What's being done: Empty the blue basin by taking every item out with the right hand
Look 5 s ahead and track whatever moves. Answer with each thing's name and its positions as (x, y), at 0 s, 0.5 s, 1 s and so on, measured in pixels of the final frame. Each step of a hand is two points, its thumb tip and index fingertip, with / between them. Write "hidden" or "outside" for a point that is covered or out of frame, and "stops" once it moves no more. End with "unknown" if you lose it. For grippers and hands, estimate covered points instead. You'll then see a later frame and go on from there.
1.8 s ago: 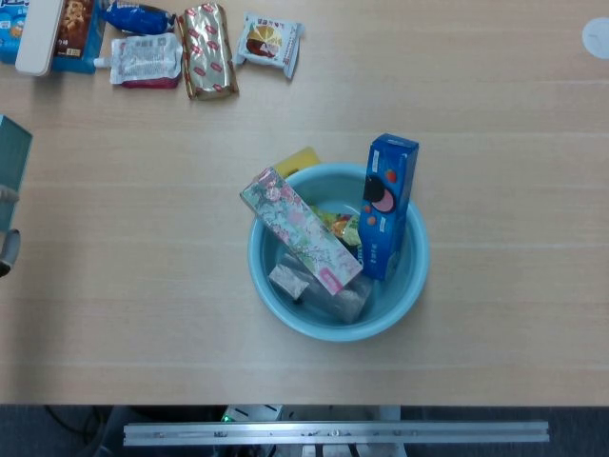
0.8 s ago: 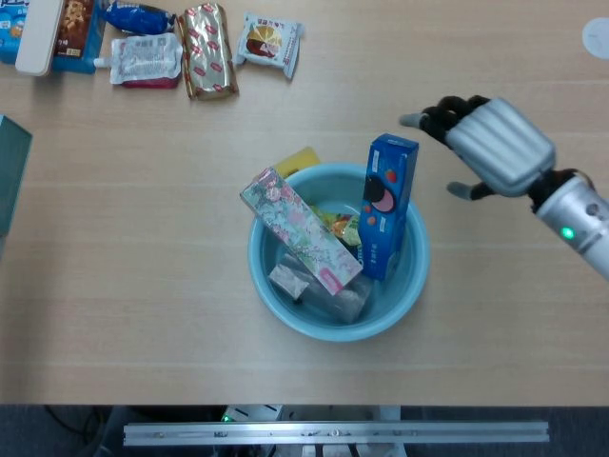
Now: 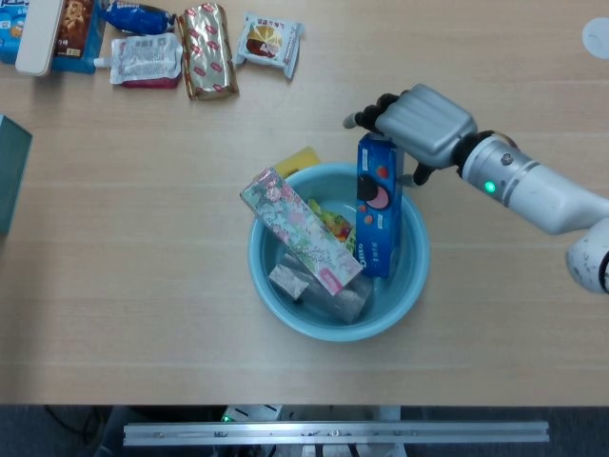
blue Oreo box: (379, 205) (387, 221) (403, 243) (402, 228) (405, 171) (422, 119) (388, 99) (363, 101) (368, 111) stops
floral patterned box: (301, 230) (305, 234) (313, 238) (309, 238) (295, 239) stops
green snack bag: (327, 231) (333, 236) (340, 245) (335, 237) (330, 221) (337, 235) stops
blue plastic basin: (339, 251) (340, 259) (344, 269) (342, 266) (335, 253) stops
right robot hand: (401, 180)/(346, 124) (411, 197)/(362, 147) (446, 219)/(400, 174) (446, 208)/(418, 173) (459, 159)/(438, 119) (478, 116)/(462, 72) (438, 102)/(426, 59) (408, 107)/(387, 39) (406, 128)/(359, 39) (377, 187)/(320, 125) (337, 258)/(278, 228)

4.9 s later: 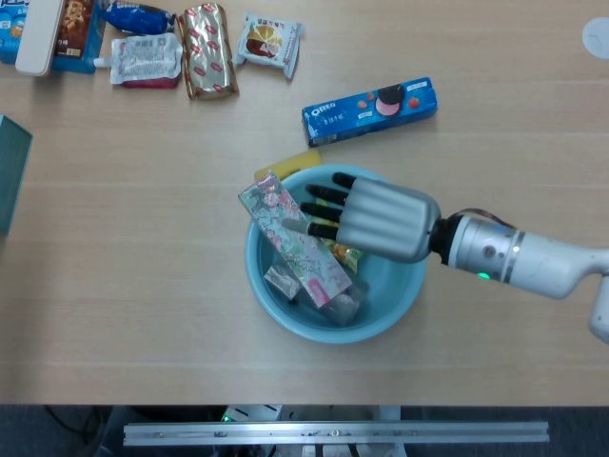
floral patterned box: (295, 239) (295, 239) (295, 239) (288, 238) (292, 223) (388, 143) (444, 143) (452, 152) stops
right robot hand: (343, 255)/(285, 223) (317, 270)/(253, 247) (304, 274)/(242, 260) (300, 264)/(257, 259) (312, 243)/(265, 233) (393, 165)/(356, 138) (443, 161)/(411, 129) (451, 166)/(408, 119) (422, 178)/(360, 128) (384, 240)/(312, 204) (366, 258)/(297, 232)

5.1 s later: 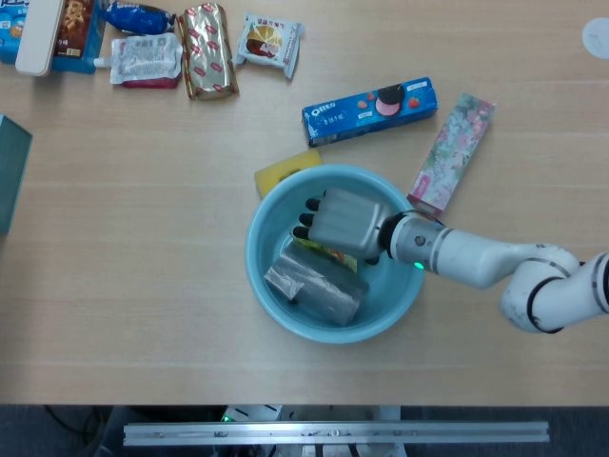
green snack bag: (337, 235) (337, 236) (343, 235) (348, 203) (379, 158) (397, 152) (392, 158) stops
gray trash bag roll: (319, 283) (319, 283) (319, 283) (319, 283) (319, 283) (319, 283) (319, 283) (319, 283) (320, 281) (327, 271) (334, 264)
right robot hand: (364, 259)/(295, 234) (358, 257)/(294, 231) (349, 250)/(312, 232) (355, 218)/(320, 194) (389, 166)/(351, 132) (401, 166)/(351, 122) (374, 224)/(314, 191) (360, 287)/(298, 277) (356, 307)/(299, 311) (353, 288)/(301, 289) (359, 277)/(302, 270)

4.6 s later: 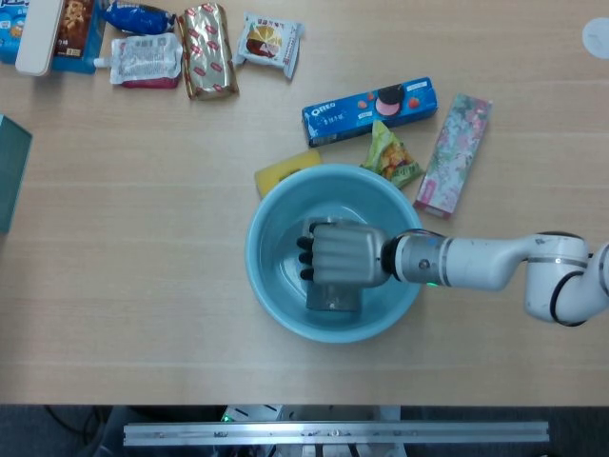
green snack bag: (391, 158) (391, 158) (391, 158) (391, 158) (391, 158) (391, 158) (391, 158) (391, 158) (391, 160) (385, 167) (382, 170)
gray trash bag roll: (333, 265) (335, 264) (334, 263) (331, 260) (325, 254) (322, 250) (330, 195) (376, 138) (395, 126) (392, 132) (391, 133)
right robot hand: (357, 278)/(305, 276) (359, 276)/(301, 267) (354, 285)/(297, 275) (349, 285)/(294, 272) (343, 278)/(291, 263) (340, 274)/(289, 258) (352, 223)/(302, 197) (390, 168)/(346, 131) (407, 153)/(366, 114) (415, 150)/(361, 96) (538, 120)/(498, 63)

